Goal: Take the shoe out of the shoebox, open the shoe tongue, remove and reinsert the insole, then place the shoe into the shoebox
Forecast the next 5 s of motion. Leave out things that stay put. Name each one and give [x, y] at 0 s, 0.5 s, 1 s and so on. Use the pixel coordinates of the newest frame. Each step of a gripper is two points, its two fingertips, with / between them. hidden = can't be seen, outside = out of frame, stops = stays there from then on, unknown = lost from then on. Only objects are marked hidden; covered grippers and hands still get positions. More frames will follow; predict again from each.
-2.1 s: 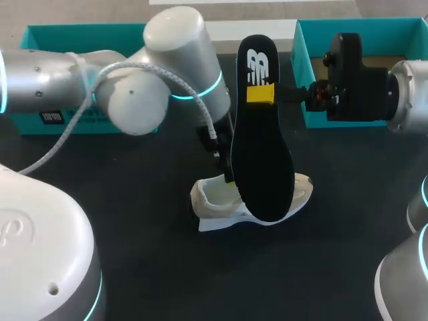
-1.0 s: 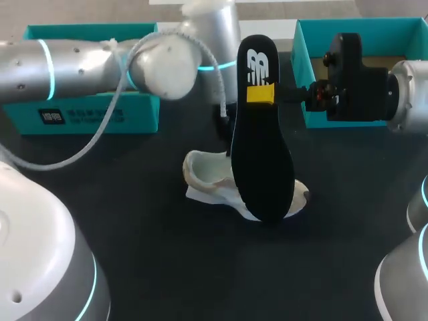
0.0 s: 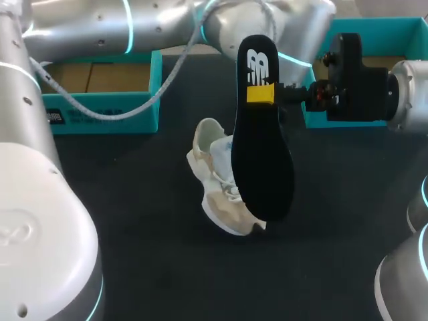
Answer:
white and beige sneaker: [229, 181] [228, 185] [228, 190] [228, 193] stops
black and blue insole: [261, 132] [261, 132] [261, 132] [261, 132] [261, 132] [273, 115] [298, 102] [304, 88] [305, 74] [302, 65] [284, 70]
robot's left gripper: [234, 177]/[233, 177] [235, 177]/[234, 176] [237, 190]/[235, 190] [247, 186]/[233, 184] [259, 142]/[228, 142] [259, 105]/[223, 107] [250, 86]/[212, 93] [236, 83]/[199, 92] [232, 81]/[198, 95] [228, 81]/[200, 101] [224, 70]/[210, 100]
robot's right gripper: [246, 99]/[246, 99] [246, 99]/[246, 99] [246, 99]/[246, 99] [246, 99]/[246, 99] [246, 99]/[246, 99] [260, 82]/[260, 82] [299, 68]/[299, 69] [297, 43]/[297, 44] [298, 40]/[298, 41] [295, 30]/[295, 31] [272, 41]/[271, 42]

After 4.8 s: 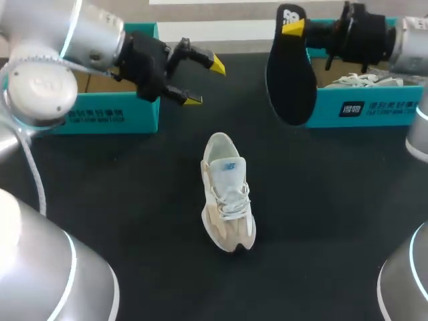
black and blue insole: [291, 67] [274, 76] [265, 80] [265, 84] [260, 87] [245, 88] [227, 91] [225, 92] [224, 95] [223, 90] [223, 80]
robot's left gripper: [222, 74]/[203, 101] [225, 69]/[219, 100] [247, 69]/[247, 93] [271, 71]/[271, 88] [274, 82]/[274, 84] [256, 85]/[256, 87] [238, 88]/[238, 90] [235, 89]/[235, 91] [233, 98]/[232, 101] [234, 94]/[234, 97] [235, 85]/[234, 87]
robot's right gripper: [280, 35]/[280, 36] [263, 46]/[263, 47] [252, 50]/[252, 51] [252, 55]/[252, 56] [256, 56]/[256, 59] [272, 49]/[271, 76] [294, 59]/[292, 90] stops

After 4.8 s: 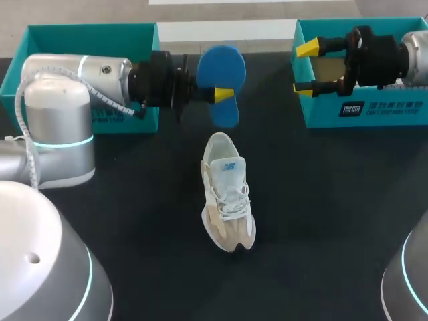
black and blue insole: [223, 84] [224, 73] [226, 77] [227, 85] [235, 89] [240, 93] [240, 96] stops
robot's left gripper: [233, 91]/[233, 94] [235, 77]/[235, 78] [236, 78]/[236, 78] [239, 78]/[239, 77] [246, 80]/[246, 78] [252, 83]/[252, 81] [251, 87]/[251, 85] stops
robot's right gripper: [296, 58]/[293, 89] [296, 58]/[293, 89] [296, 58]/[293, 89] [285, 60]/[291, 91] [267, 57]/[289, 83] [247, 56]/[283, 76] [228, 56]/[271, 65] [228, 59]/[273, 58] [223, 55]/[268, 57] [243, 66]/[285, 74] [262, 79]/[297, 93]

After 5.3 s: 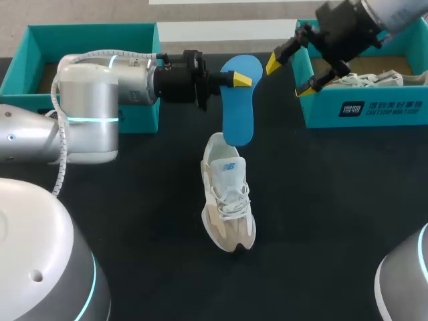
black and blue insole: [239, 98] [239, 98] [239, 98] [239, 98] [239, 89] [236, 73] [233, 59] [233, 65] [232, 71] [231, 76] [231, 80]
robot's left gripper: [250, 88]/[251, 86] [251, 88]/[251, 86] [251, 87]/[251, 85] [250, 87]/[250, 85] [248, 80]/[248, 78] [246, 73]/[246, 73] [244, 68]/[245, 68] [243, 68]/[243, 70] [242, 73]/[242, 75] [241, 76]/[241, 79] [241, 79]/[241, 81]
robot's right gripper: [268, 76]/[294, 95] [279, 77]/[289, 104] [283, 75]/[285, 102] stops

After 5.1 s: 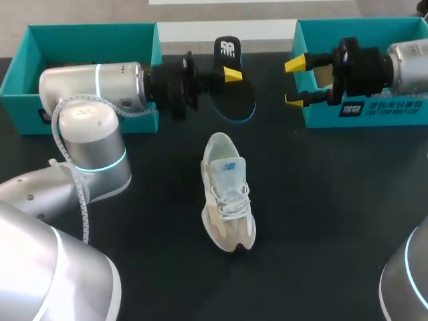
black and blue insole: [231, 81] [246, 77] [261, 74] [267, 74] [269, 74] [271, 73] [272, 68] [274, 63] [267, 69] [249, 79] [241, 83]
robot's left gripper: [241, 80]/[241, 82] [256, 76]/[256, 78] [272, 74]/[272, 76] [278, 73]/[278, 75] [279, 74]/[279, 76] [263, 59]/[263, 85] [225, 64]/[225, 102] [215, 66]/[215, 104] [199, 83]/[197, 120] [191, 113]/[183, 146] [187, 135]/[179, 167]
robot's right gripper: [285, 73]/[285, 100] [274, 80]/[274, 106] [266, 87]/[266, 99] [262, 89]/[262, 96] [263, 93]/[263, 94] [266, 89]/[266, 90] [268, 84]/[268, 85] [266, 85]/[266, 85] [264, 97]/[264, 97] [242, 109]/[242, 109] [235, 112]/[235, 111]

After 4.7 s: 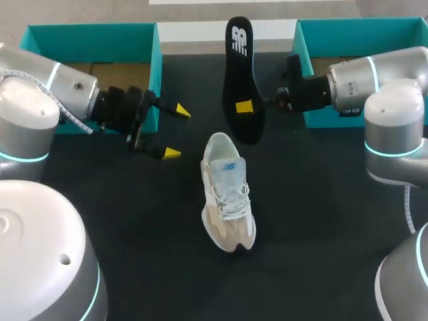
black and blue insole: [241, 83] [240, 83] [222, 91] [211, 98] [213, 103] [214, 110] [216, 123] [219, 134] [219, 136] [218, 135] [220, 142]
robot's left gripper: [188, 122]/[180, 155] [186, 138]/[178, 170] [187, 144]/[180, 176] [190, 146]/[184, 177] [195, 143]/[190, 174] [197, 140]/[192, 170] stops
robot's right gripper: [236, 111]/[236, 111] [235, 112]/[235, 111] [215, 117]/[215, 117] [206, 125]/[206, 125] [209, 131]/[209, 130] [209, 137]/[209, 136] [213, 152]/[213, 151] [215, 164]/[215, 164] [215, 165]/[215, 163] [213, 156]/[213, 154] [215, 161]/[215, 161]

